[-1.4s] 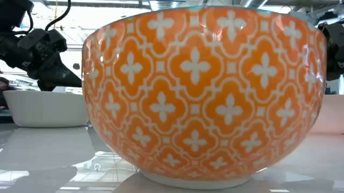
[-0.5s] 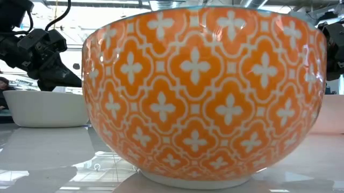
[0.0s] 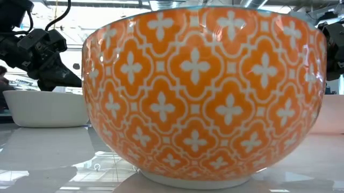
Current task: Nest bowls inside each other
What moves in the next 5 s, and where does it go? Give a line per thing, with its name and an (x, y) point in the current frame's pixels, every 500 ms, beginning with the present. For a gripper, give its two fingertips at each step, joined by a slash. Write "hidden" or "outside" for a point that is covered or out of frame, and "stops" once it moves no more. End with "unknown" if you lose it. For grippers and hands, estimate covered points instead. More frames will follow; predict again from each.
pink bowl: (332, 114) (332, 114) (332, 114) (332, 114) (332, 114) (332, 114) (332, 114) (332, 114) (329, 114) (322, 114) (322, 114)
robot's left gripper: (81, 86)/(81, 84) (83, 83)/(83, 81) (84, 82)/(85, 79) (93, 61)/(94, 58) (97, 38)/(97, 35) (95, 1)/outside outside outside outside stops
robot's right gripper: (279, 81)/(279, 89) (279, 81)/(279, 89) (276, 77)/(277, 86) (271, 64)/(273, 78) outside/(274, 11) outside outside/(237, 10) (304, 69)/(301, 76) (314, 122)/(316, 125) (248, 85)/(252, 92) (284, 89)/(291, 95)

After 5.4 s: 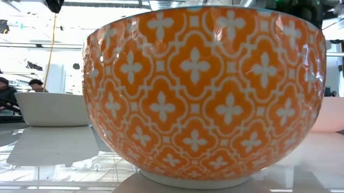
pink bowl: (322, 114) (297, 110) hidden hidden hidden hidden hidden hidden hidden hidden hidden
robot's left gripper: outside outside outside outside outside outside outside (68, 57)/(67, 54) (48, 101)/(44, 96) (101, 89)/(101, 89) (153, 46)/(153, 46)
robot's right gripper: (296, 110)/(302, 113) (253, 115)/(255, 118) (182, 36)/(182, 38) (163, 55)/(163, 57) (169, 89)/(169, 89) (168, 99)/(169, 100) (158, 83)/(163, 87) (155, 26)/(160, 35) outside outside outside

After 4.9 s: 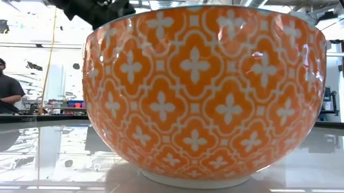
robot's left gripper: (147, 49)/(147, 49) (178, 64)/(178, 64) (180, 87)/(180, 87) (183, 91)/(184, 91) (187, 77)/(191, 71) (170, 54)/(174, 45) (154, 9)/outside outside outside stops
robot's right gripper: outside outside outside outside outside outside outside outside outside (179, 46)/(190, 67) (166, 58)/(176, 82)

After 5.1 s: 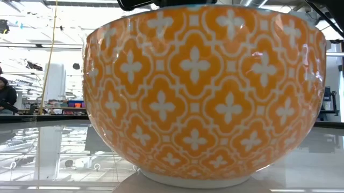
orange patterned bowl: (204, 94) (206, 95) (94, 51) hidden hidden (129, 1) (150, 25) (183, 70) (183, 84) hidden hidden
beige bowl: hidden hidden (180, 92) (180, 92) (180, 92) (180, 92) (180, 92) (180, 92) (180, 99) stops
robot's right gripper: (175, 57)/(180, 82) (213, 147)/(209, 153) (88, 109)/(94, 117) outside outside outside (153, 38)/(154, 40) (185, 79)/(186, 80) (185, 95)/(186, 96) (180, 101)/(182, 102) (180, 100)/(186, 103)

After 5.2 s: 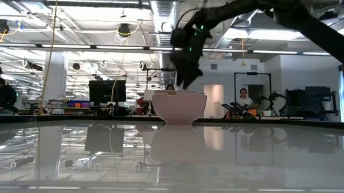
teal bowl: hidden hidden hidden hidden hidden (35, 58) (181, 30) (180, 51) (178, 71) (178, 87) (179, 92)
robot's left gripper: outside (73, 17)/outside outside outside outside (56, 98)/(56, 98) (177, 51)/(177, 51) (184, 60)/(184, 60) (178, 85)/(178, 85) (172, 93)/(172, 93) (174, 92)/(180, 90)
robot's right gripper: (177, 90)/(184, 94) outside/(184, 7) outside outside outside outside outside outside outside outside outside

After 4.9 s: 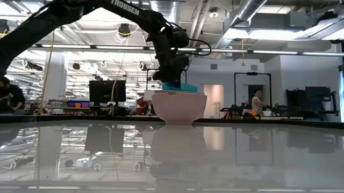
robot's left gripper: (175, 93)/(179, 91) (177, 84)/(186, 79) (175, 85)/(177, 84) (172, 94)/(172, 94) (174, 91)/(174, 91) (171, 33)/(172, 30) outside outside outside (111, 25)/(110, 17) (101, 46)/(101, 38)
robot's right gripper: outside outside outside outside outside outside outside outside outside outside outside/(285, 29)

